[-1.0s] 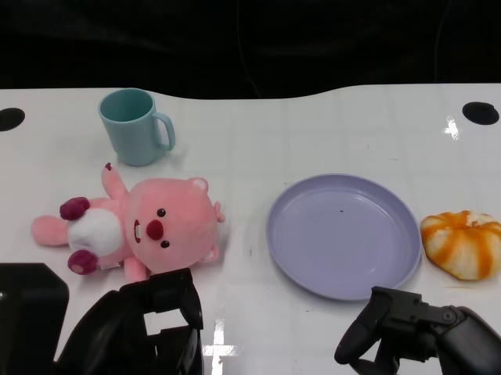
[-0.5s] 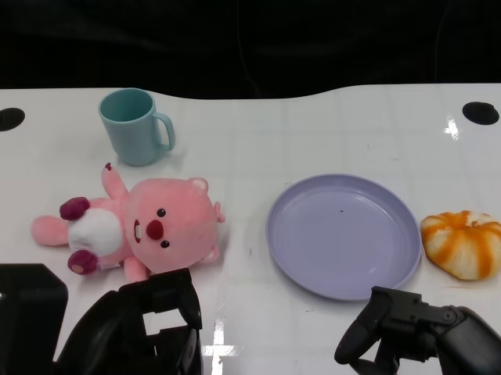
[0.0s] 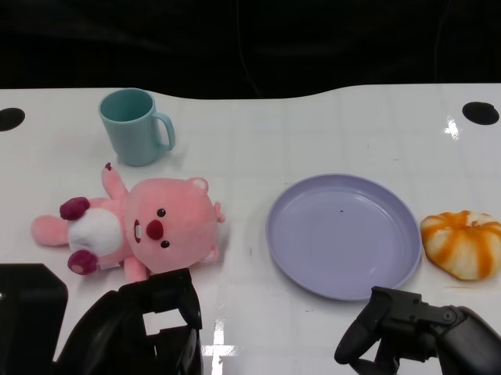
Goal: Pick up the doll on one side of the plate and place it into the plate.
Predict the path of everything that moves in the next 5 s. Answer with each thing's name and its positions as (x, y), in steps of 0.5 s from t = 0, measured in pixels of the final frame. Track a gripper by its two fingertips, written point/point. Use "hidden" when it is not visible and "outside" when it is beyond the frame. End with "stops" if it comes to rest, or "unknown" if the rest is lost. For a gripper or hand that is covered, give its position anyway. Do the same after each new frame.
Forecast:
pink plush doll: (137, 225) (137, 225) (137, 225) (137, 225) (137, 225) (137, 225) (137, 225) (135, 222) (135, 221) (141, 228) (176, 222)
left gripper: (200, 373)/(200, 328) (204, 364)/(206, 302) (203, 304)/(205, 227) (168, 292)/(171, 205) (133, 281)/(137, 183) (106, 271)/(112, 167) (110, 264)/(121, 178) (117, 254)/(124, 192) (119, 248)/(123, 203) (126, 252)/(126, 204) (161, 243)/(160, 193)
right gripper: (352, 365)/(338, 359) (352, 365)/(337, 359) (345, 367)/(331, 363) (344, 366)/(330, 361) (342, 364)/(329, 359) (341, 363)/(328, 358) (340, 366)/(326, 361) (342, 368)/(328, 364) (344, 370)/(331, 366) (344, 369)/(331, 364) (340, 369)/(327, 365)

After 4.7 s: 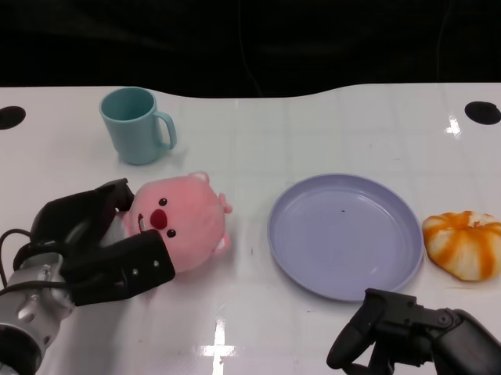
pink plush doll: (144, 231) (198, 215) (252, 199) (304, 187) (323, 205) (332, 217) stops
left gripper: (129, 254)/(127, 205) (181, 236)/(182, 185) (234, 218)/(236, 166) (285, 205)/(289, 152) (300, 222)/(316, 149) (301, 235)/(326, 142) (291, 239)/(308, 138) (270, 260)/(277, 167) (238, 307)/(248, 232) (207, 353)/(220, 298) (193, 373)/(193, 330)
right gripper: (344, 369)/(330, 364) (338, 370)/(325, 365) (333, 370)/(319, 366) (328, 370)/(314, 366) (328, 369)/(314, 364) (330, 369)/(316, 364) (334, 368)/(320, 363) (338, 363)/(324, 358) (338, 358)/(324, 352) (338, 352)/(325, 347) (345, 357)/(332, 352)

